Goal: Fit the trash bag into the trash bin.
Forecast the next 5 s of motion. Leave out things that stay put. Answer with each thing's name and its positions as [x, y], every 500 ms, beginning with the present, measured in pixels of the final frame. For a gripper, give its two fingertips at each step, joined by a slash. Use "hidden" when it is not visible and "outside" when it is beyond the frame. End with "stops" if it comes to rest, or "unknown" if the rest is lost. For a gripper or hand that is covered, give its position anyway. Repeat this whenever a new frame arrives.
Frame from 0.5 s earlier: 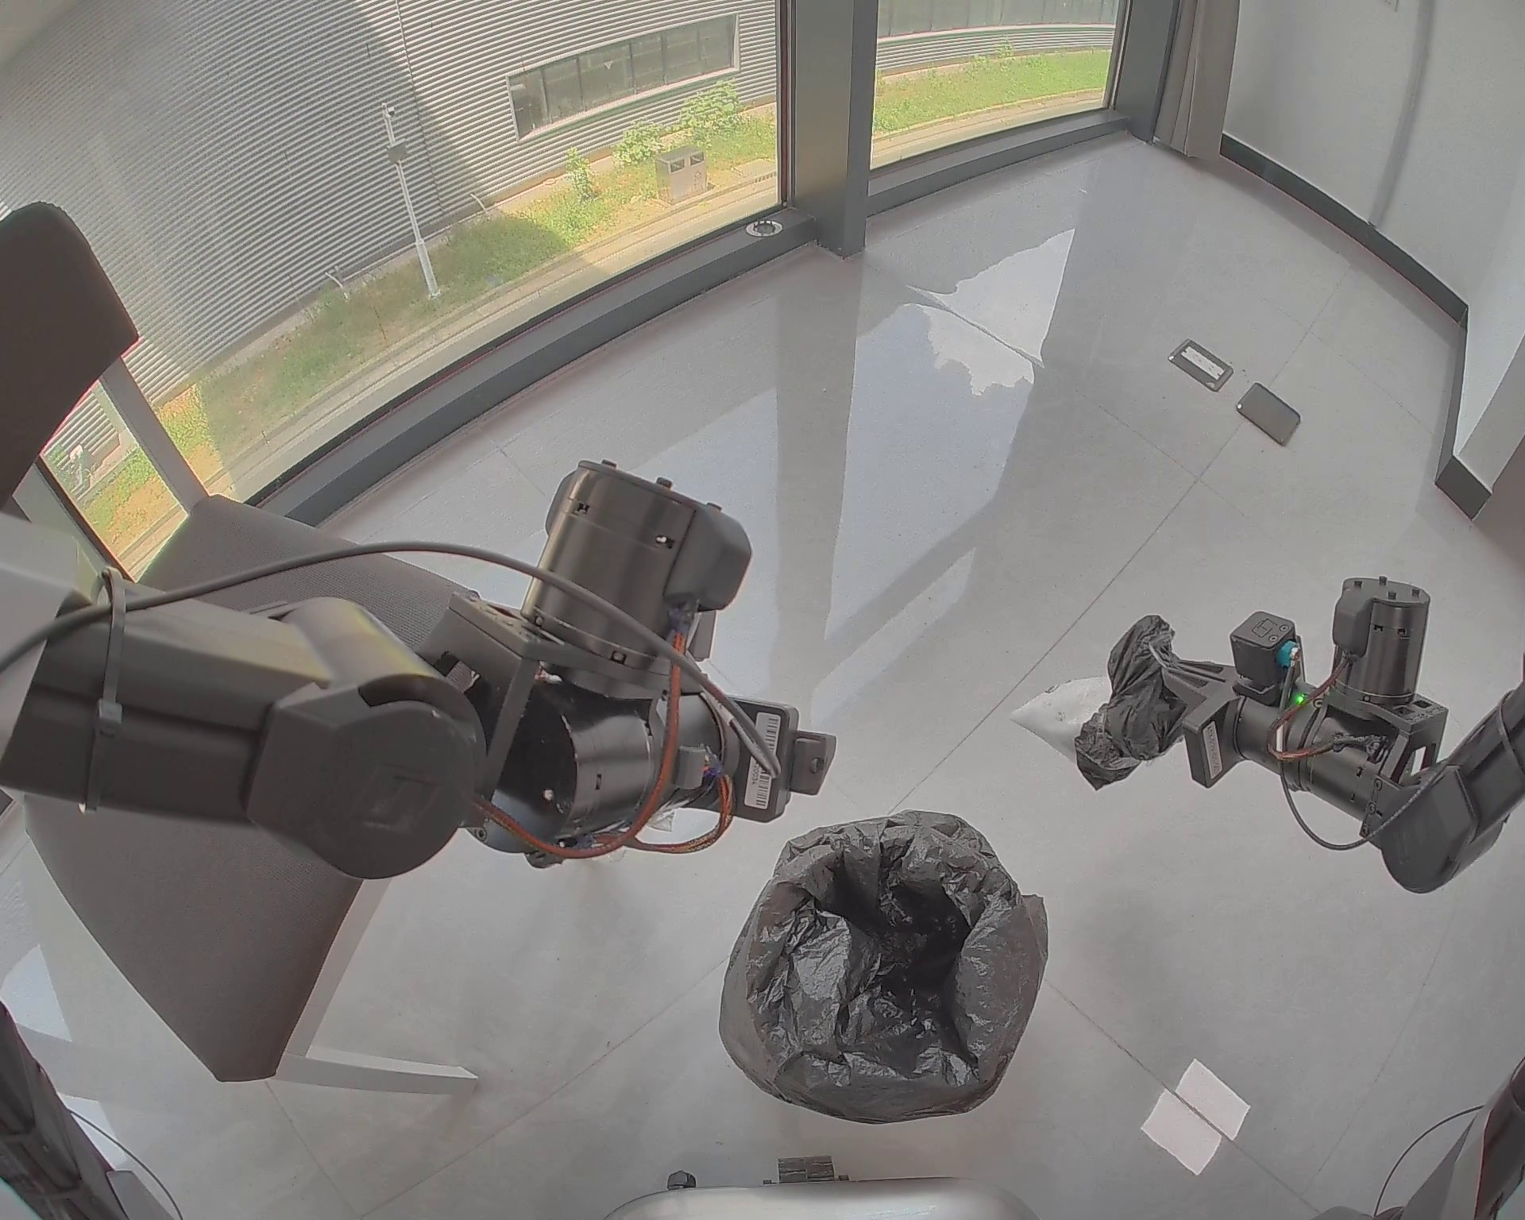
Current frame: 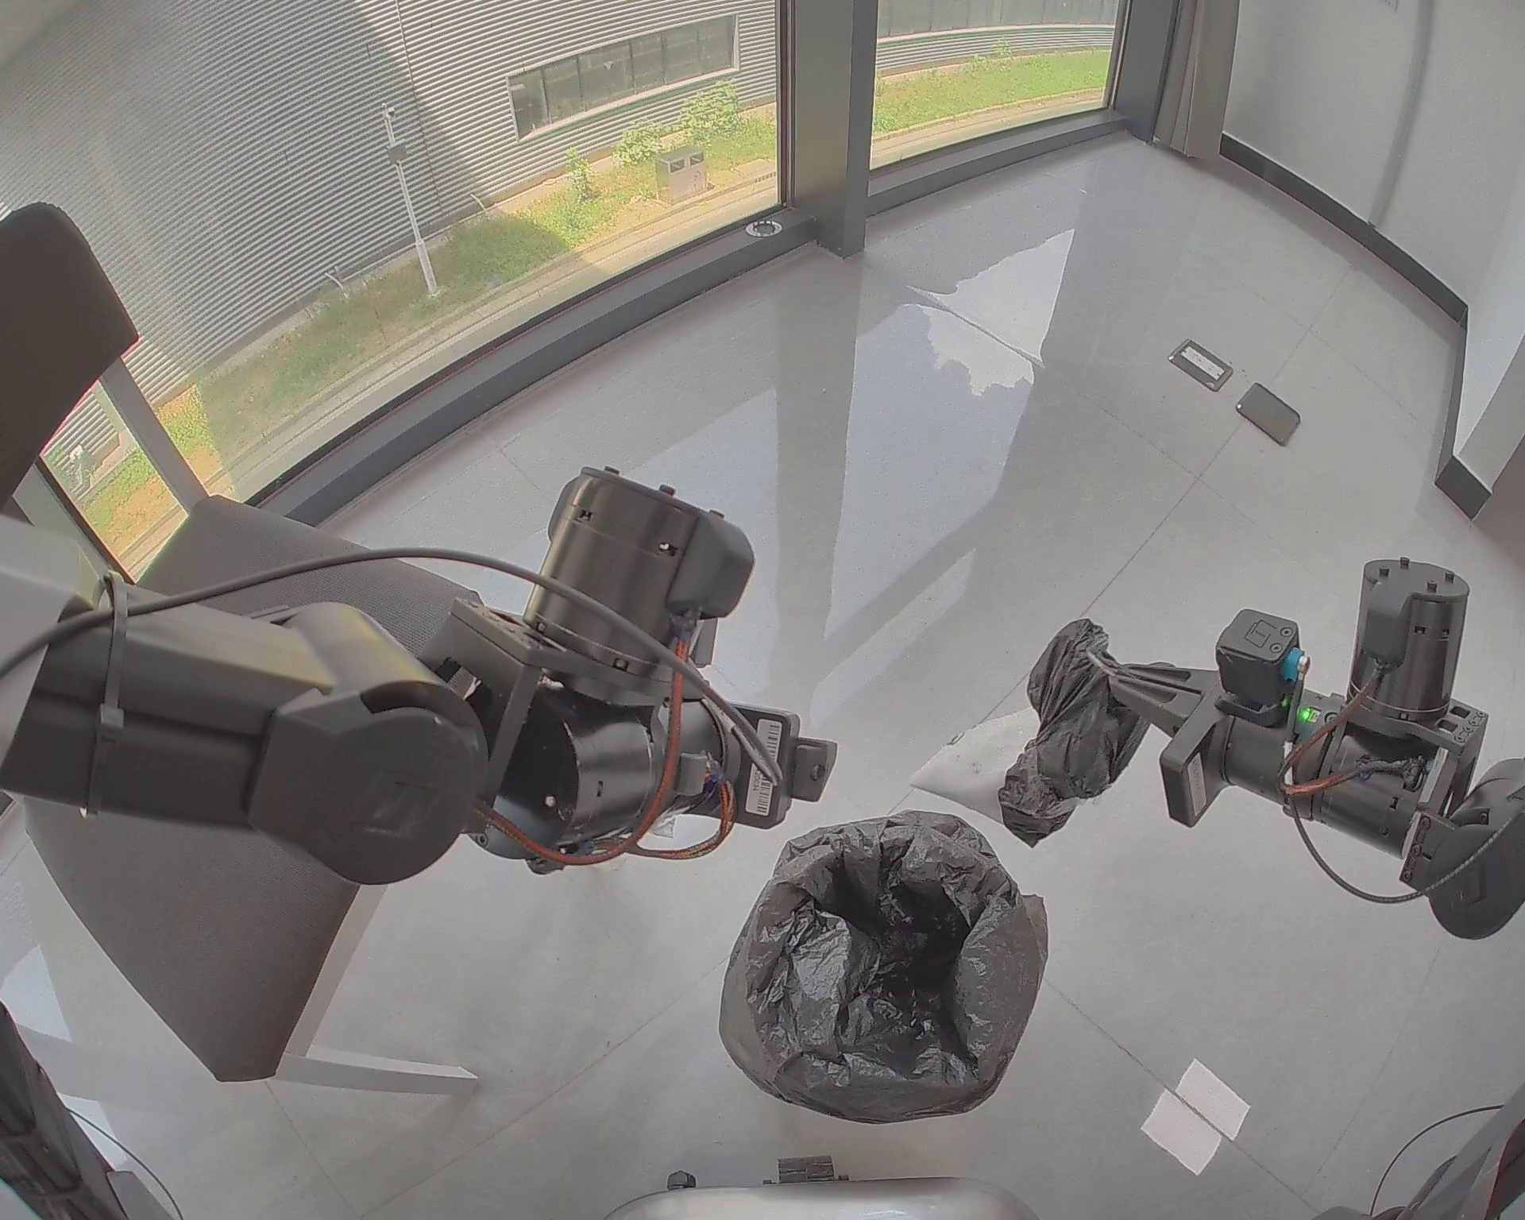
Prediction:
crumpled black and white plastic bag: [1044, 739] [996, 825] [948, 911] [921, 967] stops
robot's left gripper: [661, 723]/[822, 759] [672, 725]/[835, 762] [672, 704]/[841, 740] [657, 683]/[829, 715] [630, 658]/[802, 685] [296, 472]/[447, 485] outside outside outside outside [12, 1000]/[107, 1049]
robot's right gripper: [1121, 670]/[1125, 665] [1033, 814]/[1037, 807] [1003, 880]/[1006, 873] [961, 948]/[1041, 803] [1017, 878]/[1108, 755] [1255, 793]/[1353, 715] [1484, 897]/outside [1509, 1063]/outside [1457, 1006]/outside [1435, 1020]/[1518, 960] [1435, 1020]/[1520, 958]

